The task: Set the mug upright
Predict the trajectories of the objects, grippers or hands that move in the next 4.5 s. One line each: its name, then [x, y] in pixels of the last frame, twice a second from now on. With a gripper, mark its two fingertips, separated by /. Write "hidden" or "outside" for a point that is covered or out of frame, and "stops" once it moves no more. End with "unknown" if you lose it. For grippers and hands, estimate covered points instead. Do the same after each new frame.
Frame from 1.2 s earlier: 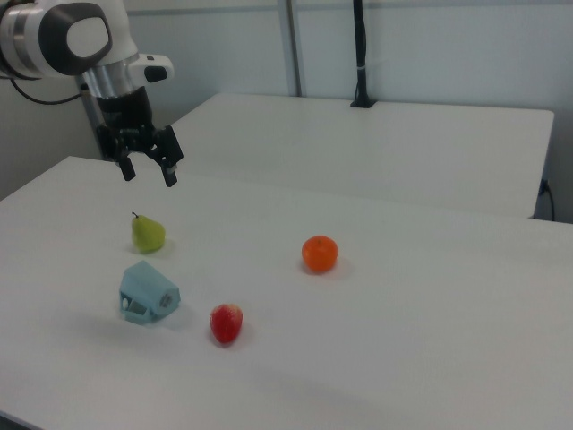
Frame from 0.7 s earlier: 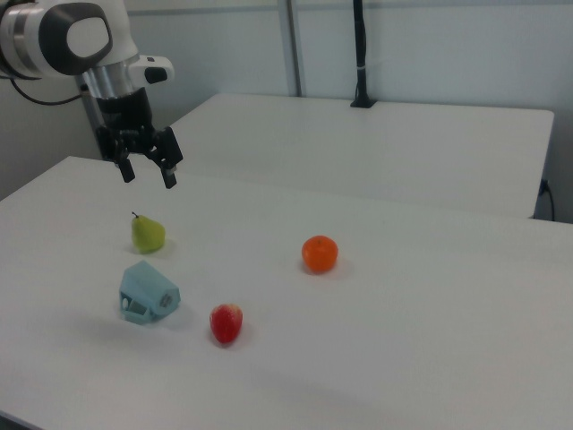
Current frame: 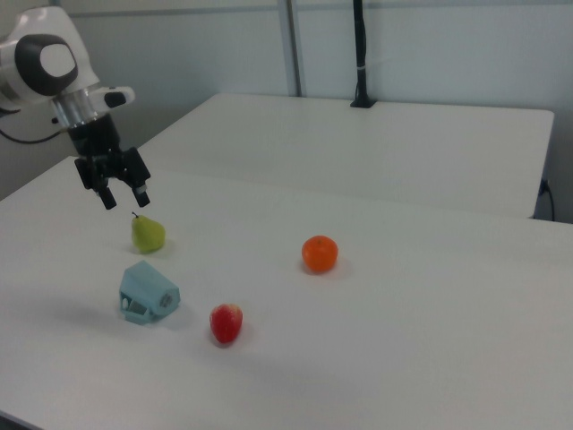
light blue mug: [149, 293] [149, 293] [149, 293] [149, 286] [149, 275] [149, 263] [147, 260] [143, 264] stops
robot gripper: [111, 207]/[144, 204] [118, 236]/[147, 231] [124, 265]/[149, 258] [132, 272]/[152, 265] [141, 262]/[155, 257] [149, 253]/[158, 250] [152, 249]/[162, 248] [149, 252]/[168, 252] [148, 239]/[176, 240] [148, 198]/[187, 199]

